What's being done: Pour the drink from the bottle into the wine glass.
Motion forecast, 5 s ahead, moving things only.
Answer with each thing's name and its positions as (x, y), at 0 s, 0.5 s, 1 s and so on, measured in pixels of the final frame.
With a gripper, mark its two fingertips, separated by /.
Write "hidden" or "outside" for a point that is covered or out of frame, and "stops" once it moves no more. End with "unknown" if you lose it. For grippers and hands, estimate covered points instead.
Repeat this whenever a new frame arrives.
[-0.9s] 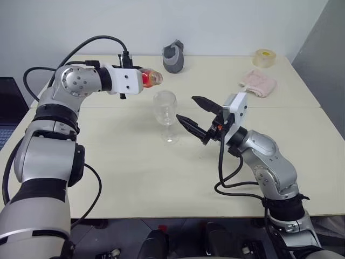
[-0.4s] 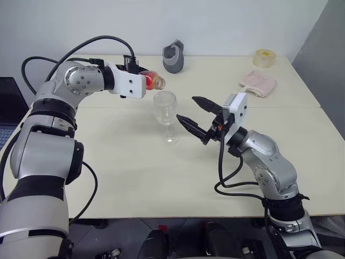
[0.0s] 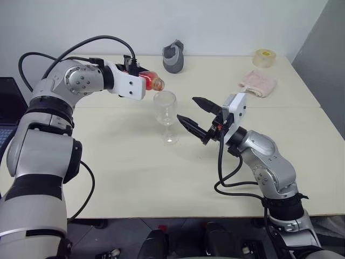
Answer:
clear plastic bottle of red drink: (137, 77) (137, 74) (137, 71) (136, 69) (136, 69) (136, 67) (135, 66) (132, 63) (127, 76) (109, 119) (109, 120)
left gripper: (149, 71)/(141, 85) (151, 70)/(142, 81) (150, 67)/(141, 79) (149, 64)/(140, 77) (149, 65)/(139, 77) (149, 63)/(139, 75) (148, 62)/(138, 74) (132, 58)/(140, 67) (117, 70)/(139, 73) (97, 112)/(115, 111) (99, 114)/(119, 113)
right gripper: (177, 115)/(192, 98) (177, 114)/(192, 98) (176, 114)/(192, 97) (176, 115)/(191, 98) (176, 115)/(191, 98) (176, 115)/(191, 98) (177, 115)/(192, 98) (179, 122)/(193, 104) (182, 141)/(194, 119) (185, 162)/(194, 139) (183, 159)/(192, 135)

